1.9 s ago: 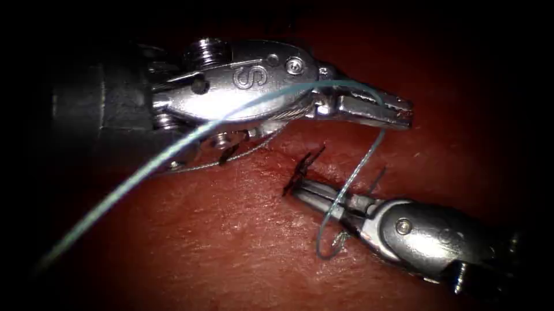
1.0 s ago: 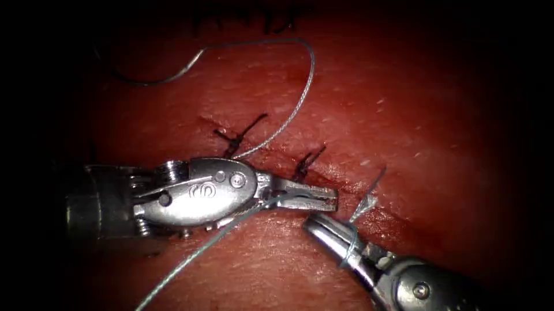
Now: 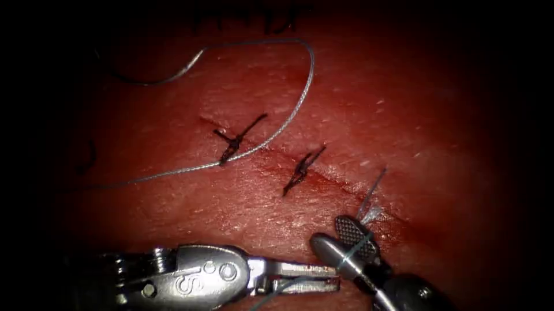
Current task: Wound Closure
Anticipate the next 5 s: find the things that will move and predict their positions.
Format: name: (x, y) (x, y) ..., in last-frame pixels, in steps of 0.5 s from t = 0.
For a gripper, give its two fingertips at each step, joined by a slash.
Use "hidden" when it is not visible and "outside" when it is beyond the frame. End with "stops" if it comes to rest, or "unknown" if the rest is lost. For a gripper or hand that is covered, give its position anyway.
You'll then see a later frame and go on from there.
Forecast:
blue-green suture thread: (242, 168) (246, 171) (249, 173) (244, 173) (238, 173) (225, 168) (230, 162) (231, 162) (231, 156) (228, 145) (223, 139)
left gripper: (338, 272)/(338, 286) (347, 254)/(345, 268) (355, 236)/(353, 250) (322, 186)/(323, 234) (289, 136)/(293, 218) (215, 137)/(216, 208) (170, 168)/(170, 182) (167, 174)/(167, 191) (241, 155)/(241, 172) (350, 123)/(348, 141) (391, 100)/(389, 116)
right gripper: (341, 218)/(315, 238) (350, 225)/(315, 242) (359, 232)/(314, 247) (350, 241)/(309, 264) (341, 251)/(303, 282) (334, 252)/(293, 283) (328, 251)/(287, 282) (350, 246)/(308, 286) (327, 222)/(295, 258) (262, 188)/(246, 207) (223, 174)/(216, 185)

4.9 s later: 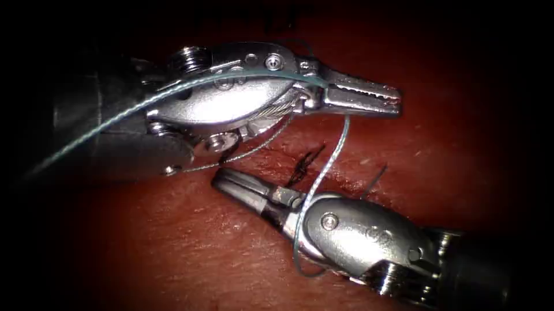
blue-green suture thread: (223, 136) (223, 149) (225, 168) (241, 171) (243, 173) (238, 166) (237, 152) (236, 139) (237, 137) (239, 139) (241, 140)
left gripper: (401, 94)/(399, 111) (351, 123)/(349, 136) (300, 193)/(299, 206) (315, 271)/(313, 285) (323, 239)/(322, 253) (298, 180)/(298, 194) (291, 137)/(291, 154) (284, 95)/(284, 113) (311, 67)/(311, 83) (345, 42)/(345, 57) (380, 17)/(380, 30)
right gripper: (220, 171)/(214, 182) (234, 184)/(227, 197) (311, 186)/(303, 196) (334, 197)/(325, 206) (329, 205)/(314, 219) (341, 204)/(316, 230) (366, 188)/(335, 228) (391, 172)/(353, 226) (374, 183)/(338, 240) (347, 200)/(314, 258) (319, 218)/(290, 276)

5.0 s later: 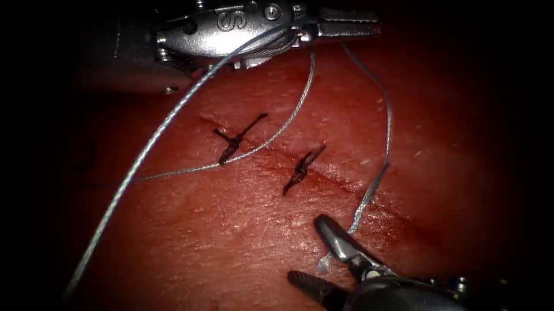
blue-green suture thread: (241, 140) (245, 142) (267, 143) (282, 144) (284, 145) (284, 147) (268, 145) (237, 149) (233, 158) (236, 162) (239, 166)
left gripper: (380, 17)/(380, 30) (390, 14)/(390, 27) outside outside outside outside outside (369, 57)/(369, 72) (328, 114)/(328, 129) (320, 145)/(320, 160) (312, 176)/(312, 192)
right gripper: (319, 218)/(290, 276) (320, 252)/(306, 276) (320, 267)/(313, 276) (313, 274)/(305, 283) (301, 287)/(293, 294) (303, 293)/(295, 299) (348, 278)/(341, 283) outside (403, 246)/(378, 306) (386, 233)/(365, 283) (369, 220)/(352, 259)

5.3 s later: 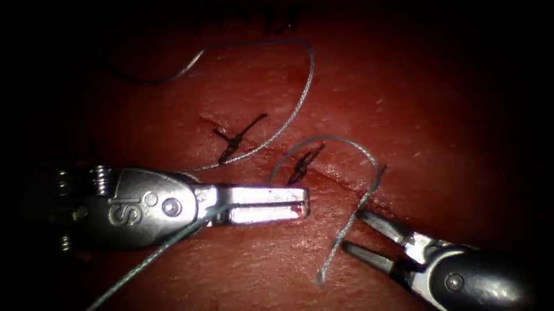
blue-green suture thread: (241, 168) (242, 170) (242, 171) (252, 169) (262, 166) (260, 166) (255, 166) (249, 166) (238, 155) (238, 164) (238, 162)
left gripper: (307, 194)/(307, 211) (316, 206)/(316, 223) (325, 218)/(325, 235) (321, 185)/(326, 231) (316, 152)/(327, 227) (314, 148)/(322, 211) (312, 151)/(316, 191) (310, 154)/(310, 172) (306, 101)/(306, 117) (316, 162)/(317, 182) (292, 165)/(293, 181)
right gripper: (358, 213)/(344, 245) (334, 171)/(316, 221) (310, 129)/(289, 197) (329, 133)/(316, 176) (348, 138)/(343, 155) (359, 132)/(350, 159) (368, 124)/(351, 169) (377, 115)/(351, 179) (390, 200)/(386, 211) (294, 107)/(290, 117) (304, 54)/(299, 66)

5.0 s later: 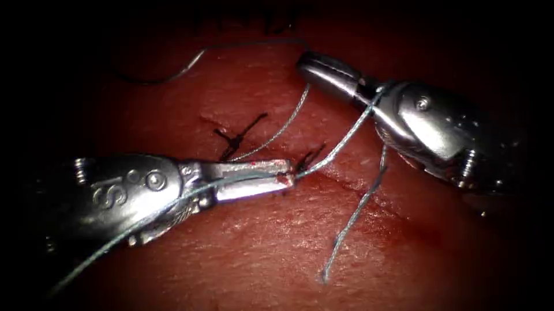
blue-green suture thread: (238, 162) (246, 161) (251, 161) (251, 163) (253, 168) (248, 171) (246, 171) (251, 168) (257, 164) (261, 162) (263, 161)
left gripper: (292, 165)/(293, 181) (315, 143)/(316, 158) (333, 130)/(333, 143) (340, 130)/(341, 143) (340, 135)/(340, 148) (329, 144)/(329, 157) (321, 155)/(321, 168) outside outside outside outside
right gripper: (304, 54)/(299, 66) (306, 100)/(304, 114) (307, 159)/(309, 173) (305, 227)/(319, 248) (294, 249)/(340, 301) (292, 249)/(334, 294) (311, 272)/(316, 278) (330, 259)/(336, 266) (349, 246)/(355, 254) (367, 215)/(373, 223) (383, 156)/(388, 166)

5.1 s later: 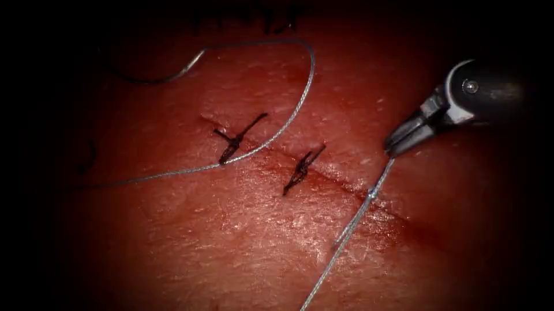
blue-green suture thread: (264, 161) (264, 161) (264, 161) (268, 159) (254, 160) (249, 148) (268, 145) (275, 154) (278, 159) (280, 162) (281, 164)
left gripper: outside outside outside outside (365, 117)/(364, 143) (375, 73)/(374, 95) (396, 62)/(396, 79) (386, 116)/(384, 129) (382, 158)/(379, 170) (383, 190)/(380, 203) (383, 216)/(381, 230)
right gripper: (386, 144)/(391, 155) (382, 139)/(387, 149) (378, 134)/(382, 143) (400, 87)/(411, 140) outside (393, 135)/(390, 144) (359, 163)/(354, 173) (353, 175)/(348, 186) (371, 168)/(357, 178) (403, 151)/(373, 157) (428, 136)/(385, 140)

